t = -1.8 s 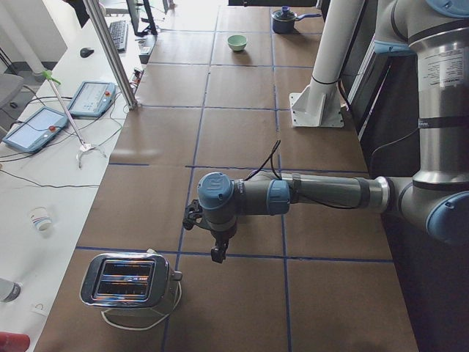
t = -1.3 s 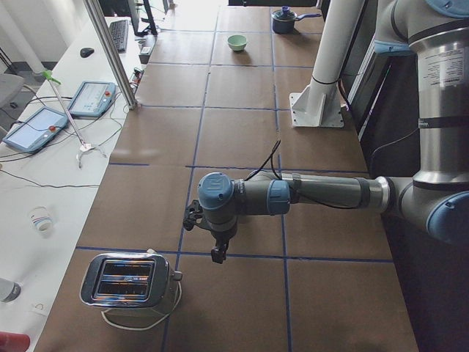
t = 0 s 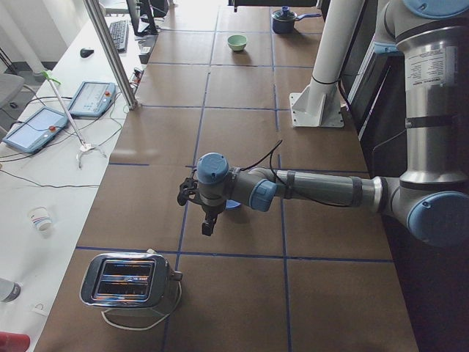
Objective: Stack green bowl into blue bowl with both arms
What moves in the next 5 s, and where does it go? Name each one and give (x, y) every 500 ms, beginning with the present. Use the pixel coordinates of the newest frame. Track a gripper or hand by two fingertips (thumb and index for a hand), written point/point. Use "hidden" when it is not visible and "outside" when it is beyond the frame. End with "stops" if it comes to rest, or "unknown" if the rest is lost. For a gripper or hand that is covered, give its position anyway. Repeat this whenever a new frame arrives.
blue bowl: (229, 198) (229, 198) (227, 191) (226, 183) (225, 166) (225, 135) (224, 104) stops
robot's left gripper: (210, 232)/(219, 210) (223, 222)/(225, 202) (229, 219)/(229, 201) (230, 207)/(230, 205) (220, 171)/(220, 170) (224, 121)/(224, 120) (228, 108)/(227, 107) (227, 110)/(227, 110) (226, 117)/(225, 110) (213, 150)/(218, 135) (207, 220)/(215, 198)

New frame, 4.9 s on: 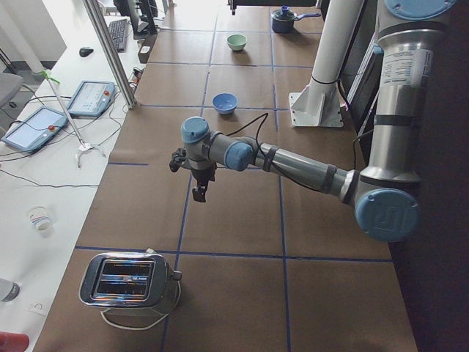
green bowl: (237, 43) (237, 43) (237, 43) (237, 43) (232, 52) (224, 64) (216, 77) (218, 89) (227, 100) stops
hand on the left: outside outside outside outside outside outside (54, 3)/(53, 6) (43, 7)/(42, 11) (23, 13)/(24, 19) outside outside
hand on the right: outside outside outside outside outside outside outside outside (77, 20)/(83, 24) (69, 20)/(73, 23) (76, 27)/(82, 26)
robot's left gripper: (205, 201)/(213, 181) (220, 249)/(228, 223) (223, 252)/(230, 226) (223, 253)/(230, 226) (223, 253)/(229, 227) (223, 252)/(227, 226) stops
robot's right gripper: (235, 18)/(234, 13) (235, 22)/(235, 17) (236, 35)/(236, 30) (238, 42)/(238, 38) (236, 42)/(236, 41) (223, 46)/(223, 46) (219, 66)/(220, 66) (227, 91)/(228, 90) (233, 96)/(234, 96) (234, 96)/(234, 95) (221, 83)/(225, 78)

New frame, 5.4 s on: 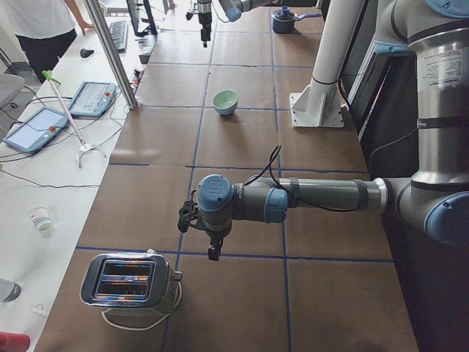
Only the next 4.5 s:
robot's right gripper: (207, 51)/(211, 45) (218, 24)/(217, 19) (234, 12)/(232, 7) stops

